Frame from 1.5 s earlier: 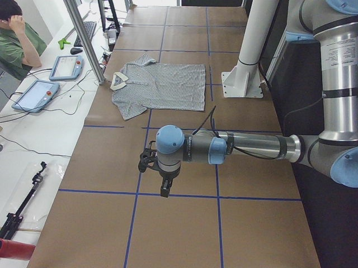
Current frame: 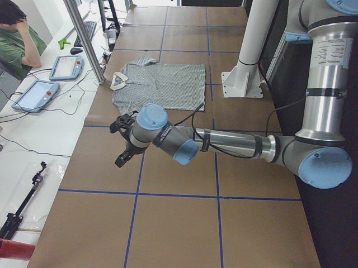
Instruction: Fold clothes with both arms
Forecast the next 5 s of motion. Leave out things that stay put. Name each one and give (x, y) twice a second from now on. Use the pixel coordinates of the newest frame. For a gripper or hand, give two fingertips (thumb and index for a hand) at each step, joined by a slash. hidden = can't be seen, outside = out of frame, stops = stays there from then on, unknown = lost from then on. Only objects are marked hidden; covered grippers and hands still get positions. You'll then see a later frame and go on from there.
robot's left gripper: (119, 164)/(135, 150) (107, 158)/(123, 145) (108, 156)/(124, 143) stops
robot's right gripper: (172, 3)/outside (161, 7)/(159, 3) (149, 30)/(148, 26) (146, 49)/(146, 45) (144, 55)/(145, 52) (145, 57)/(146, 54) (146, 57)/(146, 55) (144, 56)/(144, 56) (141, 59)/(141, 59) (141, 68)/(141, 68) (142, 72)/(143, 70)

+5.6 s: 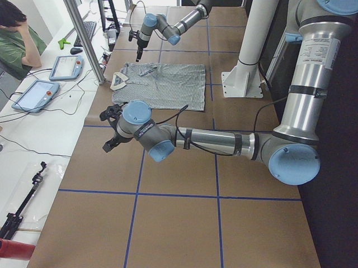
person's hand: (13, 26)/(18, 21) (14, 27)/(19, 22) (15, 27)/(20, 23) (16, 28)/(20, 24) (16, 28)/(21, 24) (16, 27)/(20, 20) (16, 25)/(19, 17) (16, 24)/(19, 15) stops
robot's left gripper: (110, 149)/(126, 137) (124, 131)/(135, 119) (131, 118)/(135, 108) (127, 115)/(129, 109) (124, 119)/(126, 113) (124, 121)/(126, 115) (124, 122)/(126, 116) (124, 121)/(126, 117) (124, 117)/(124, 117) (125, 104)/(125, 104) (131, 89)/(131, 89)
robot's right gripper: (138, 62)/(139, 55) (140, 38)/(138, 32) (147, 28)/(145, 23) stops

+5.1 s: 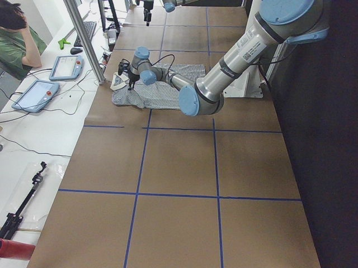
robot's left gripper: (131, 89)/(131, 89) (133, 89)/(133, 89) (137, 92)/(141, 83) (150, 91)/(154, 80) (175, 96)/(178, 84) (197, 105)/(196, 95) (199, 110)/(198, 105) (201, 110)/(201, 105) (203, 111)/(202, 106) stops
robot's right gripper: (148, 28)/(146, 23) (148, 28)/(146, 23) (149, 28)/(148, 24) (164, 38)/(165, 34) (190, 52)/(191, 48) (201, 59)/(202, 56) stops

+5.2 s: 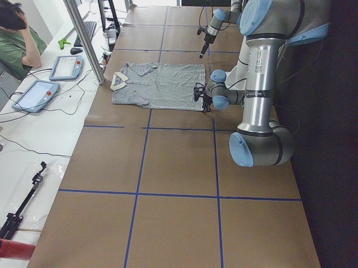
robot's left gripper: (204, 112)/(203, 108) (204, 112)/(204, 108) (204, 109)/(204, 109) (204, 108)/(204, 108) stops
robot's right gripper: (201, 59)/(202, 55) (201, 59)/(202, 55) (201, 59)/(202, 55) (202, 61)/(204, 59) (203, 66)/(205, 63) (204, 67)/(206, 64) (204, 67)/(205, 65) (203, 67)/(204, 65) stops

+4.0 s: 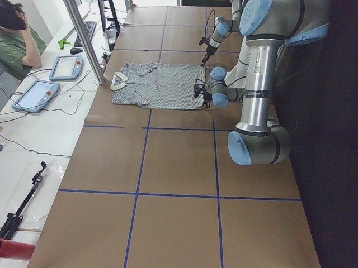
striped polo shirt: (159, 87) (160, 85) (160, 84) (163, 83) (172, 81) (174, 81) (170, 83) (168, 83) (166, 84) stops
robot's left gripper: (204, 106)/(204, 106) (204, 106)/(204, 106) (204, 105)/(204, 105) (209, 90)/(209, 90) (218, 64)/(218, 64) (204, 67)/(204, 67) (181, 72)/(181, 72) (155, 84)/(155, 84) (145, 94)/(145, 94) (142, 101)/(142, 100) (144, 101)/(144, 101)
robot's right gripper: (202, 67)/(204, 65) (202, 68)/(204, 66) (202, 66)/(202, 66) (205, 50)/(205, 50) (213, 30)/(213, 30) (201, 33)/(201, 33) (180, 38)/(180, 38) (163, 50)/(163, 50) (155, 57)/(155, 57) (153, 60)/(154, 60) (152, 58)/(152, 58)

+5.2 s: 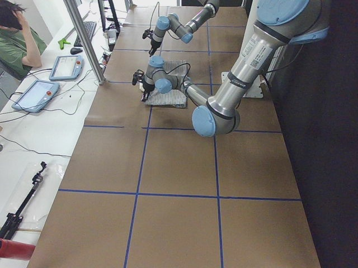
striped polo shirt: (165, 84) (165, 84) (165, 84) (165, 84) (165, 84) (165, 84) (163, 87) (161, 92) (156, 96) (145, 103) (143, 105)
person's hand: (13, 17)/(14, 10) (12, 17)/(12, 10) (10, 16)/(9, 9) stops
robot's left gripper: (145, 101)/(145, 101) (147, 101)/(150, 94) (163, 104)/(166, 93) (177, 107)/(177, 99) (181, 107)/(182, 99) (183, 106)/(183, 101) (185, 108)/(185, 108) (168, 116)/(168, 116) (134, 118)/(134, 118) (113, 124)/(113, 123) (111, 124)/(116, 118)
robot's right gripper: (152, 58)/(152, 58) (148, 57)/(151, 52) (152, 50)/(153, 44) (152, 49)/(154, 43) (153, 49)/(154, 43) (153, 49)/(154, 43) (153, 50)/(154, 43) (153, 50)/(154, 43) (153, 50)/(154, 44) (153, 50)/(154, 44) (150, 59)/(152, 53)

